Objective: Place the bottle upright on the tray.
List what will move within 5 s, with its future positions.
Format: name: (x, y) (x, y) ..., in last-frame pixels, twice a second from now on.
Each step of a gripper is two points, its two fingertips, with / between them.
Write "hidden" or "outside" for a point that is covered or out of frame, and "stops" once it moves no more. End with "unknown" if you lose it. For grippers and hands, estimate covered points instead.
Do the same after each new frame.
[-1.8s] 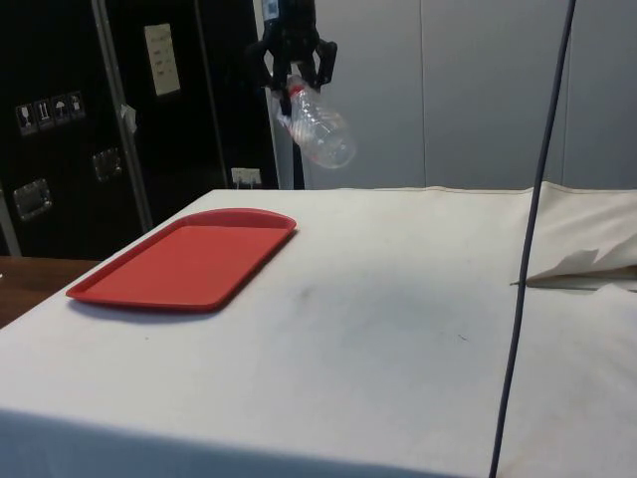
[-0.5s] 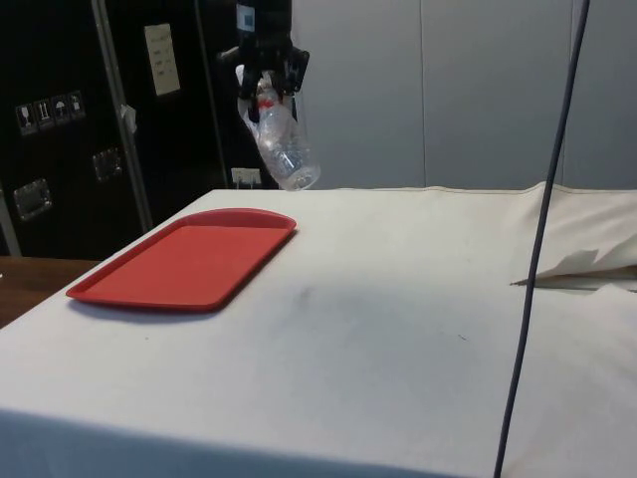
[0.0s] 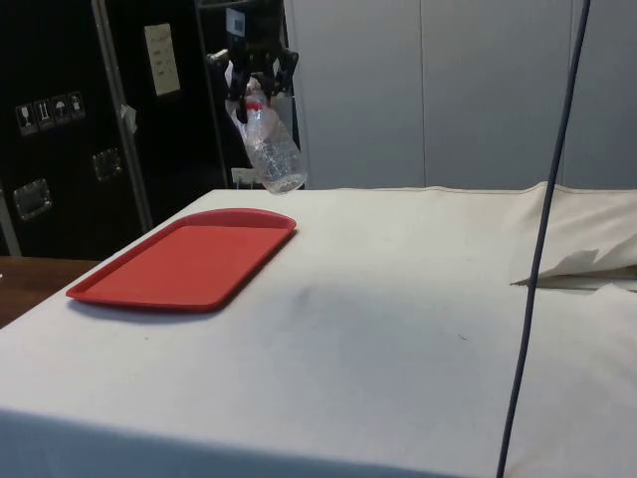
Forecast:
clear plastic bottle: (270, 140) (258, 141) (245, 141) (234, 139) (223, 136) (212, 132) (203, 126) (198, 121) (196, 119) (193, 116) (190, 112)
black robot gripper: (242, 122)/(268, 112) (230, 122)/(256, 112) (218, 121)/(245, 111) (208, 118)/(235, 109) (197, 116)/(224, 106) (186, 112)/(214, 102) (178, 108)/(207, 98) (172, 103)/(202, 93) (170, 101)/(201, 91) (168, 98)/(199, 88) (166, 94)/(198, 85)

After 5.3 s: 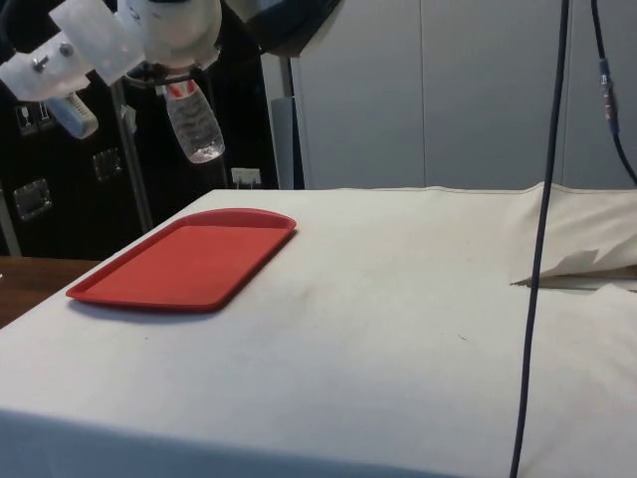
clear plastic bottle: (189, 109) (190, 107) (190, 105) (187, 112) (185, 126) (187, 140) (189, 155) (191, 173) (194, 182) (196, 183) (197, 188)
black robot gripper: (165, 91)/(198, 83) (166, 89)/(200, 81) (167, 87)/(201, 80) (165, 93)/(200, 87) (164, 107)/(200, 101) (165, 121)/(202, 116) (167, 135)/(204, 130) (169, 151)/(206, 146) (171, 161)/(209, 156) (173, 163)/(211, 158) (174, 168)/(213, 164)

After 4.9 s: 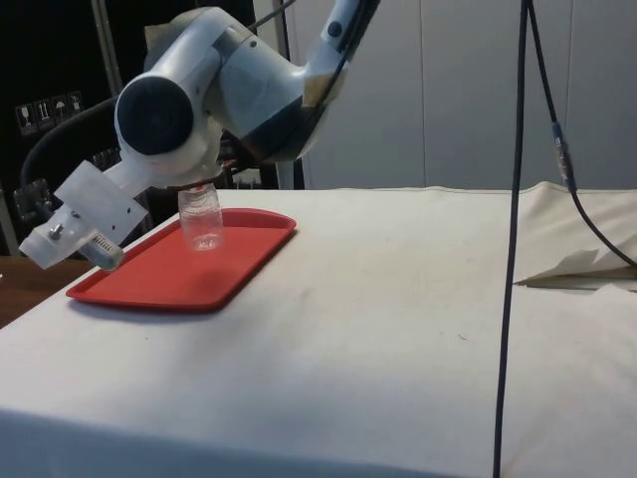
clear plastic bottle: (197, 185) (196, 200) (197, 204) stops
black robot gripper: (174, 165)/(213, 160) (174, 180)/(213, 176) (175, 184)/(213, 180) (175, 187)/(214, 183) (176, 189)/(214, 185) (176, 190)/(215, 186) (169, 191)/(220, 186) (159, 195)/(229, 188) (153, 197)/(230, 189) (150, 197)/(229, 189) (147, 198)/(228, 190)

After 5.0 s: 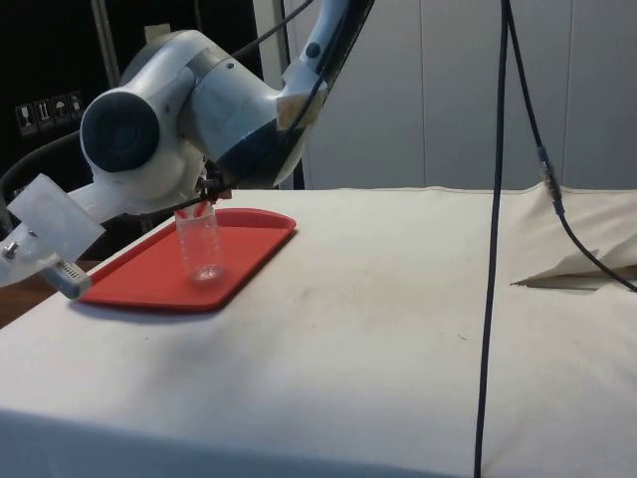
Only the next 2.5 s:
black robot gripper: (147, 198)/(228, 190) (147, 181)/(229, 172) (147, 159)/(230, 150) (147, 131)/(232, 122) (150, 102)/(235, 94) (155, 82)/(239, 77)

